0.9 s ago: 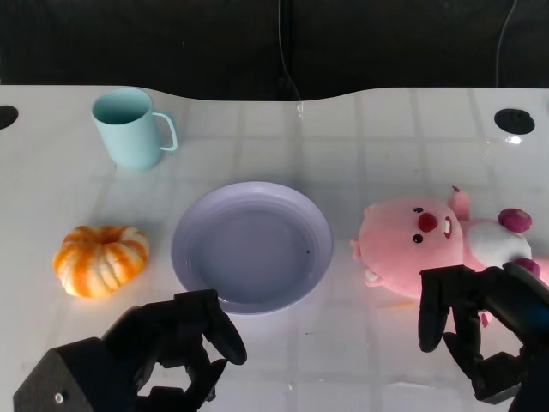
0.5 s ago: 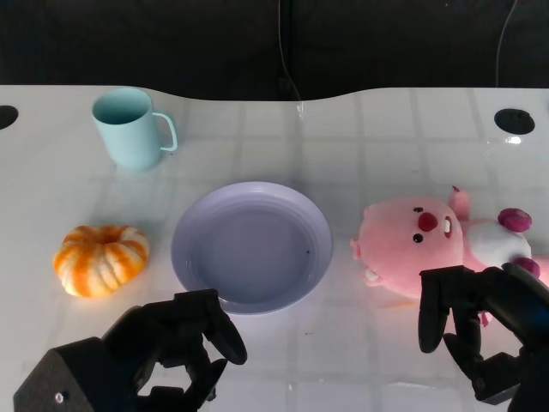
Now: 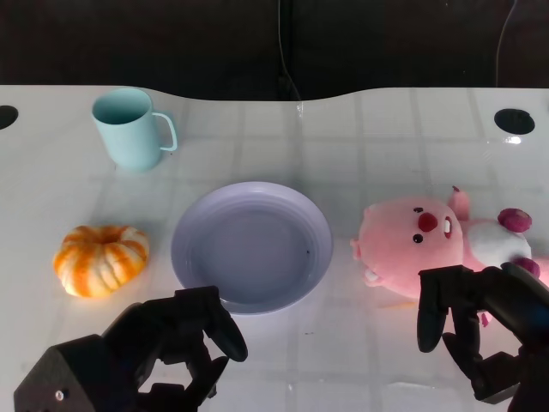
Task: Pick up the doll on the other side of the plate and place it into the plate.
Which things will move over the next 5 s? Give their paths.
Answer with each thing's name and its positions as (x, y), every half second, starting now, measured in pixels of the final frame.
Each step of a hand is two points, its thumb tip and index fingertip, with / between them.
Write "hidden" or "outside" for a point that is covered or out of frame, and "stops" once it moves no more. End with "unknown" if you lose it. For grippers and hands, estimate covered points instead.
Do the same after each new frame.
pink plush doll: (448, 248) (448, 248) (448, 248) (448, 248) (448, 248) (446, 244) (443, 238) (437, 234) (428, 207) (378, 193) (318, 185)
left robot hand: (225, 359)/(241, 358) (225, 359)/(241, 358) (226, 358)/(242, 358) (227, 356)/(243, 359) (228, 358)/(244, 359) (234, 365)/(249, 367) (237, 373)/(253, 375) (239, 374)/(255, 377) (235, 366)/(251, 369) (237, 367)/(252, 369) (240, 369)/(255, 372)
right robot hand: (445, 336)/(425, 348) (432, 314)/(401, 298) (460, 309)/(427, 253) (488, 305)/(454, 208) (491, 289)/(463, 205) (484, 271)/(461, 213) (478, 261)/(456, 213) (473, 261)/(449, 211) (470, 238)/(446, 178) (423, 217)/(397, 160) (365, 200)/(335, 147)

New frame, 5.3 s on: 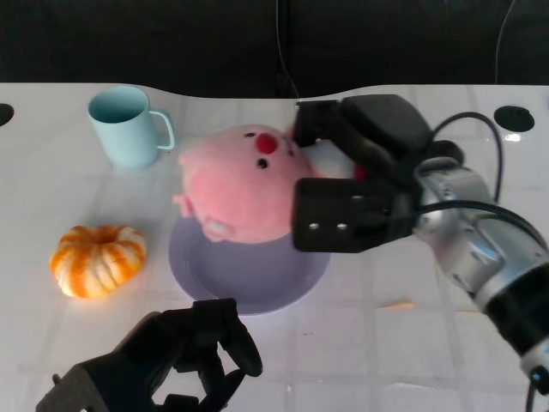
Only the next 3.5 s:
pink plush doll: (281, 180) (265, 201) (248, 222) (241, 231) stops
left robot hand: (242, 371)/(256, 373) (242, 370)/(257, 373) (243, 369)/(258, 372) (246, 371)/(262, 373) (252, 374)/(267, 375) (249, 372)/(264, 374) (244, 370)/(259, 371) (239, 368)/(254, 369)
right robot hand: (330, 189)/(298, 139) (312, 200)/(276, 148) (295, 212)/(253, 156) (316, 238)/(276, 185) (363, 274)/(330, 226) (390, 299)/(362, 265) (413, 320)/(388, 304) (436, 342)/(414, 343)

